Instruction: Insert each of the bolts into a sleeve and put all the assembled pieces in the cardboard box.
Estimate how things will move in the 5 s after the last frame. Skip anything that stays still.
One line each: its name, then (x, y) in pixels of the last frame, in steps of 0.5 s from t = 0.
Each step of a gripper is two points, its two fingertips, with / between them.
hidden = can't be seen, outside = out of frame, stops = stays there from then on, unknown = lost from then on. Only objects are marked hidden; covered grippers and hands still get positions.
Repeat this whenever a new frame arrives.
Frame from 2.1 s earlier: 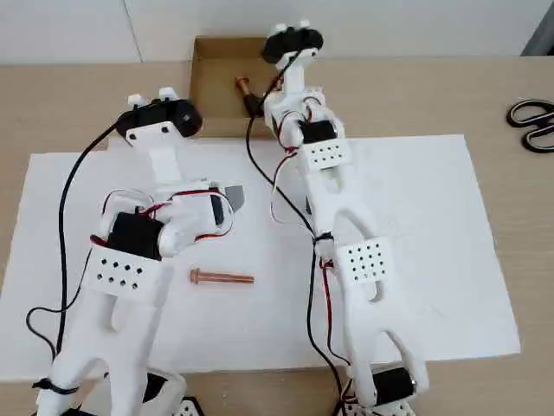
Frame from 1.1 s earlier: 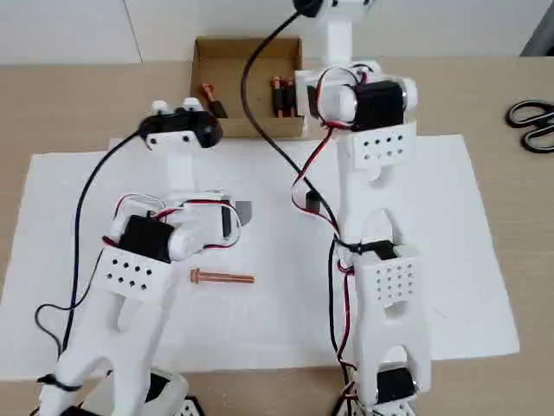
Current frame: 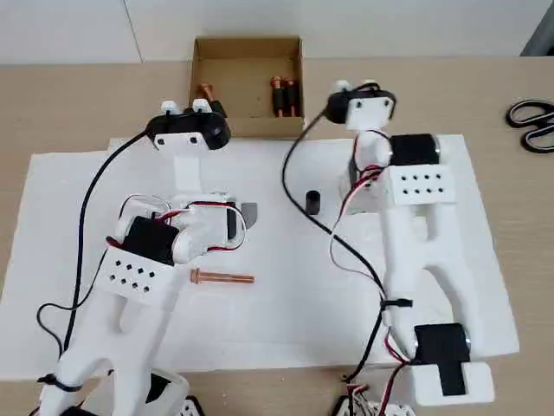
copper bolt: (221, 277) (221, 277) (221, 277) (221, 277) (221, 277) (221, 277) (221, 277) (221, 277) (222, 275) (215, 276) (213, 255)
left gripper: (213, 215)/(256, 211) (214, 222)/(256, 219) (217, 224)/(259, 220) (222, 247)/(262, 238) (211, 263)/(242, 240) (209, 273)/(238, 248) (205, 280)/(235, 255) (208, 281)/(236, 258) (210, 279)/(226, 265) (209, 275)/(217, 268) (206, 253)/(217, 249)
right gripper: (345, 185)/(368, 185) (312, 205)/(335, 200) (302, 207)/(325, 201) stops

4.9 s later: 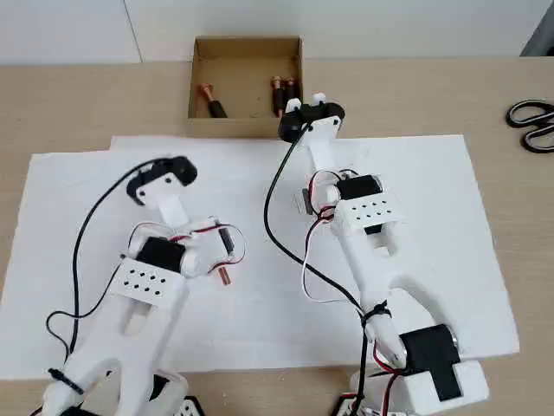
copper bolt: (215, 256) (206, 250) (203, 239) (204, 240) (207, 237) (208, 234) (207, 219) stops
black sleeve: hidden hidden hidden hidden hidden hidden hidden hidden (316, 200) (316, 203) (315, 218)
left gripper: (208, 254)/(218, 250) (200, 247)/(211, 246) (197, 234)/(209, 234) (198, 234)/(210, 235) (201, 231)/(213, 232) (202, 227)/(214, 228) (201, 211)/(213, 212) stops
right gripper: (306, 205)/(327, 199) (306, 205)/(327, 199) (306, 205)/(327, 199) (306, 205)/(327, 199) (306, 205)/(327, 199) (307, 203)/(329, 198) (311, 196)/(335, 191) (306, 192)/(330, 187) (302, 192)/(327, 187) (302, 197)/(327, 193) (301, 201)/(328, 198)

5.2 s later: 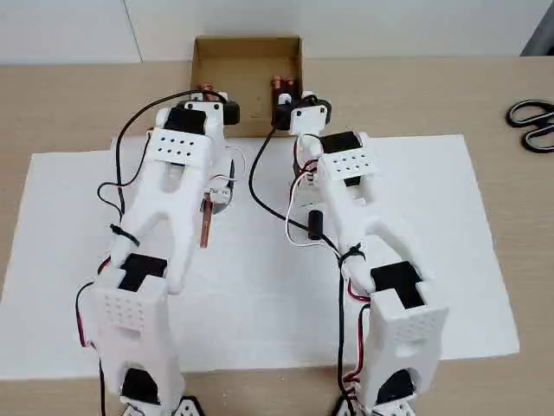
copper bolt: (207, 218) (207, 218) (207, 218) (207, 218) (207, 218) (207, 218) (207, 218) (207, 210) (221, 191) (242, 168) (260, 150)
left gripper: (201, 211)/(213, 211) (201, 211)/(213, 211) (201, 211)/(213, 211) (201, 211)/(213, 211) (201, 211)/(213, 211) (201, 211)/(213, 211) (201, 211)/(213, 211) (202, 202)/(214, 203) (215, 181)/(227, 182) (236, 157)/(248, 157) (256, 133)/(269, 132)
right gripper: (301, 203)/(328, 199) (300, 205)/(328, 202) (299, 215)/(328, 211) (300, 220)/(328, 217) (301, 225)/(327, 221) (304, 228)/(326, 224) (304, 222)/(323, 218) (308, 204)/(327, 199) (311, 198)/(330, 193) (310, 204)/(329, 197) (310, 209)/(328, 202)

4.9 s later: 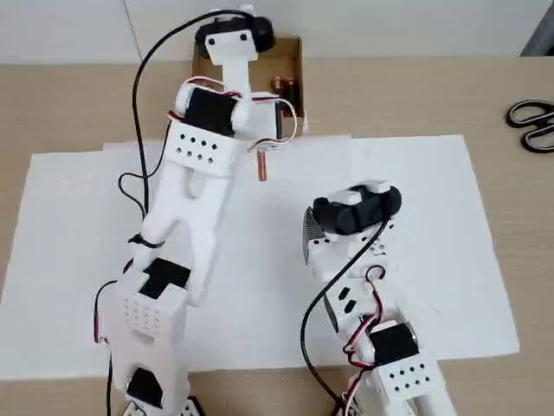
copper bolt: (260, 150) hidden (269, 162) (274, 154) (293, 176) (293, 177) (295, 176) (300, 178) (300, 180) (299, 185) (299, 192)
left gripper: (253, 137)/(265, 136) (270, 118)/(283, 117) (262, 150)/(275, 150) (267, 147)/(280, 146) (288, 172)/(300, 172) (287, 172)/(299, 173) (290, 172)/(302, 173) (295, 174)/(307, 175) (295, 175)/(307, 177) (294, 181)/(306, 183) (293, 190)/(305, 192)
right gripper: (310, 208)/(328, 201) (310, 213)/(328, 206) (305, 217)/(324, 210) (294, 227)/(313, 218) stops

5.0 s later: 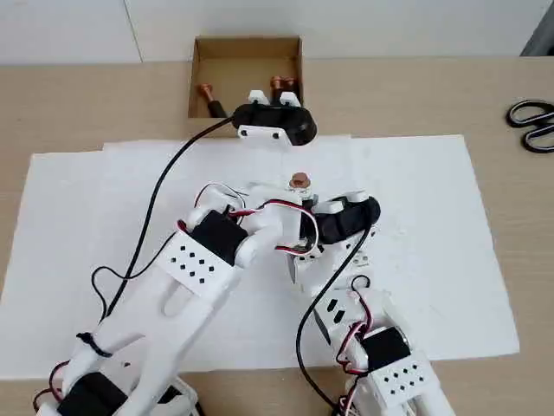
copper bolt: (299, 192) (300, 192) (301, 192) (301, 195) (306, 199) hidden (310, 217) (312, 167) (313, 118) (296, 105) (279, 92)
black sleeve: hidden hidden hidden hidden hidden hidden hidden hidden (316, 124) (298, 109) (280, 94)
left gripper: (293, 190)/(305, 192) (294, 190)/(306, 192) (295, 189)/(307, 192) (295, 192)/(307, 195) (299, 196)/(312, 198) (293, 199)/(321, 205) (274, 186)/(333, 192) (235, 177)/(297, 175) (196, 167)/(261, 158) (183, 174)/(248, 163) (170, 180)/(235, 169)
right gripper: (293, 228)/(311, 219) (293, 228)/(312, 219) (291, 229)/(309, 220) (291, 229)/(309, 220) (295, 227)/(313, 218) (303, 225)/(321, 217) (298, 225)/(316, 217) (301, 176)/(320, 169) (304, 127)/(324, 120) (287, 112)/(306, 106) (271, 96)/(288, 91)

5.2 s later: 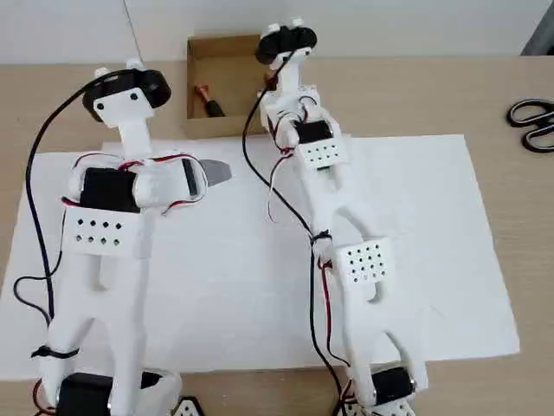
copper bolt: (272, 87) (266, 89) (264, 93) hidden (271, 106) stops
black sleeve: (273, 88) (266, 88) (263, 92) hidden (264, 103) stops
left gripper: (165, 183)/(230, 171) (165, 183)/(230, 171) (165, 183)/(230, 171) (166, 183)/(231, 171) (190, 181)/(255, 174) (191, 179)/(258, 182) (160, 179)/(230, 190) (164, 200)/(230, 211) (174, 223)/(234, 233) (180, 238)/(237, 249) (181, 241)/(237, 251)
right gripper: (264, 90)/(281, 85) (258, 91)/(275, 85) (255, 95)/(274, 89) (253, 95)/(278, 87) (263, 89)/(292, 81) (287, 83)/(318, 75) (329, 104)/(363, 94) (339, 156)/(371, 148) (343, 203)/(373, 196) (344, 237)/(378, 230) (343, 244)/(384, 236)

